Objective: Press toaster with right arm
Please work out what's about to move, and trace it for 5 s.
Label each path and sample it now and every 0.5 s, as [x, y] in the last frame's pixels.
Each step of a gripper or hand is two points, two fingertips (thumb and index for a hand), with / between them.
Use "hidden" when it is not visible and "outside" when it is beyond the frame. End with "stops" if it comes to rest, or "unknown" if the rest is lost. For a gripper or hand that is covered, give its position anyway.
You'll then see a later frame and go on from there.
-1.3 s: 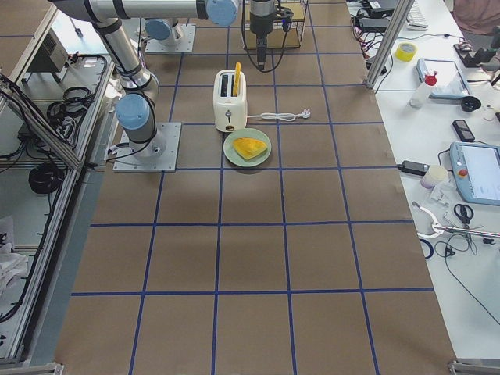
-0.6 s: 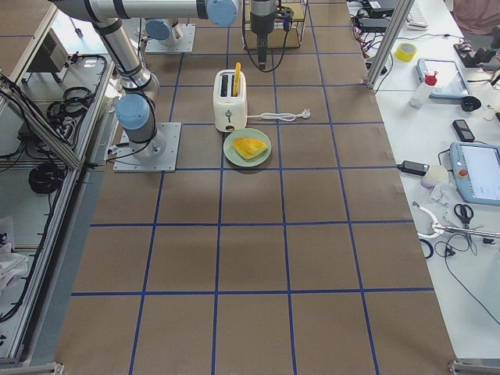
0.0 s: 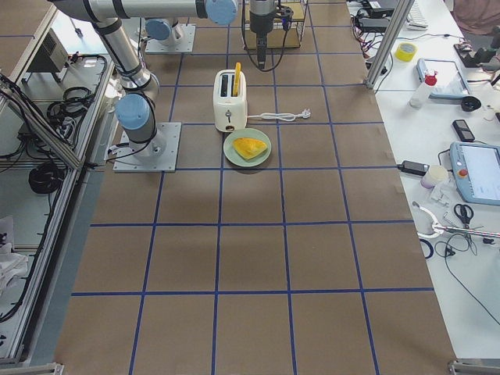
black robot gripper: [261, 67]/[261, 64] [259, 69]/[259, 65] [257, 74]/[258, 71] [256, 80]/[256, 76] [254, 85]/[255, 82] [247, 94]/[248, 92] [238, 104]/[240, 103] [230, 109]/[232, 109] [225, 111]/[227, 111] [222, 112]/[225, 113] [222, 114]/[225, 115]

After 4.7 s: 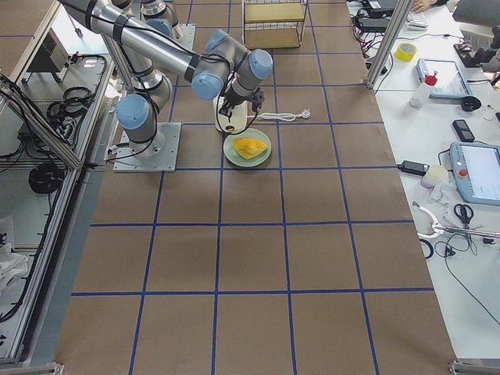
black robot gripper: [222, 112]/[225, 113] [222, 115]/[225, 115] [223, 117]/[226, 117] [223, 119]/[226, 120] [224, 121]/[227, 122] [225, 122]/[228, 123] [226, 121]/[229, 122] [227, 120]/[230, 121] [239, 114]/[241, 114] [251, 107]/[253, 106] [258, 95]/[259, 93]
human hand: [420, 10]/[412, 10] [420, 10]/[412, 10] [420, 10]/[412, 10] [420, 10]/[412, 10] [420, 10]/[412, 10] [420, 11]/[413, 10] [425, 13]/[418, 12] [429, 16]/[423, 13] [431, 15]/[425, 12] stops

